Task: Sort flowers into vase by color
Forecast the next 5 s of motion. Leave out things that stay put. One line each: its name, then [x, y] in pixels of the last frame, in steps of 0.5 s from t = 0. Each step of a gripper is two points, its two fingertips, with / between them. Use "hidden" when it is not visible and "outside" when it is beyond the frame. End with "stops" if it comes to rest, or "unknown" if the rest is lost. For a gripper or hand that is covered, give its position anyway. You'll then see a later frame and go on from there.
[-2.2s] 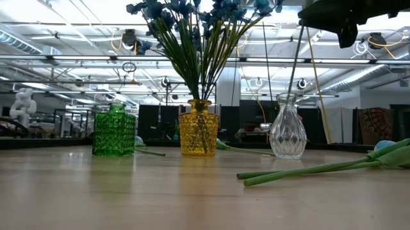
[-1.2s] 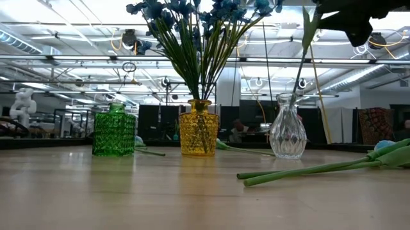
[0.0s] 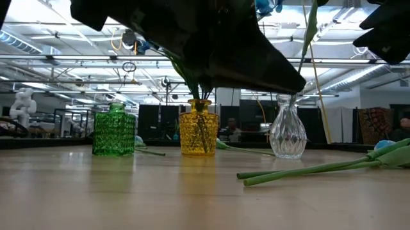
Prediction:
tulip with green stem: [349, 167] [349, 167] [349, 167] [346, 167] [333, 162] hidden hidden [359, 41] [333, 40] [314, 40] hidden
blue and white tulip: [349, 161] [349, 161] [349, 161] [348, 161] [334, 157] stops
robot's left gripper: [298, 87]/[302, 84] [299, 89]/[303, 86] [299, 89]/[303, 86] [299, 90]/[303, 88] [300, 90]/[304, 87] [315, 60]/[320, 55] outside [359, 35]/[401, 8] [351, 50]/[368, 40] [348, 50]/[349, 50] outside
robot's right gripper: [363, 28]/[356, 44] [409, 71]/[395, 84] outside outside outside outside outside outside outside outside outside

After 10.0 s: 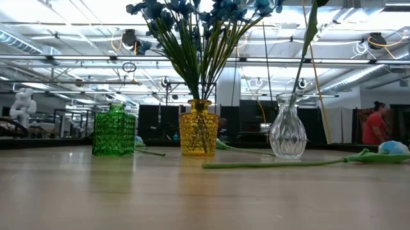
tulip with green stem: hidden hidden hidden [245, 6] [276, 9] [293, 12] [289, 12] [288, 11] [285, 9] [279, 6] [274, 5]

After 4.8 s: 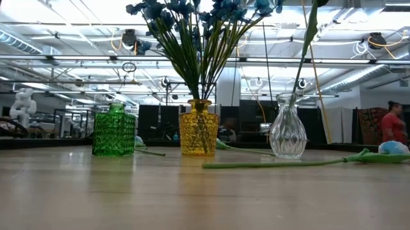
tulip with green stem: [276, 4] [279, 7] [295, 10] [287, 24] [278, 39] [275, 42] [279, 42] [282, 42] [280, 43] [280, 47] [280, 50]
clear glass vase: [288, 130] [288, 130] [288, 130] [293, 130] [298, 130] stops
robot's right gripper: outside outside outside outside outside outside outside outside [263, 4]/[263, 4] [276, 21]/[279, 24] outside

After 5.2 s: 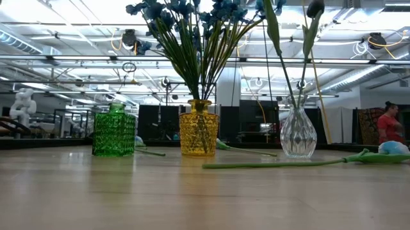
square green glass vase: [114, 132] [114, 132] [114, 132] [114, 132] [114, 132] [114, 132] [114, 132] [65, 130] [28, 129] stops
tulip with green stem: [127, 148] [127, 148] [127, 148] [127, 148] [127, 148] [126, 148] [123, 148] [118, 142] [111, 122] [104, 80] [96, 39]
robot's left gripper: outside outside [119, 72]/[131, 75] [104, 114]/[121, 111] [111, 131]/[129, 125] [106, 148]/[125, 144] [110, 148]/[117, 146] [114, 143]/[115, 143] [134, 114]/[135, 113] [132, 50]/[133, 49] [121, 16]/[122, 14]

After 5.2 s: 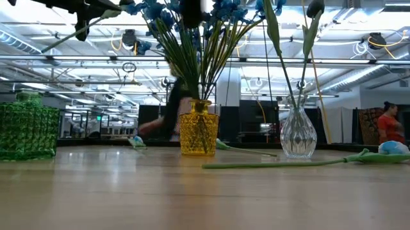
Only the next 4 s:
robot's left gripper: [121, 14]/[121, 12] [122, 11]/[122, 9] [122, 12]/[122, 10] [122, 13]/[122, 11] [121, 14]/[122, 12] [121, 15]/[121, 14] [120, 8]/[120, 6] outside outside
robot's right gripper: outside outside outside outside outside [36, 118]/[36, 118] outside outside outside

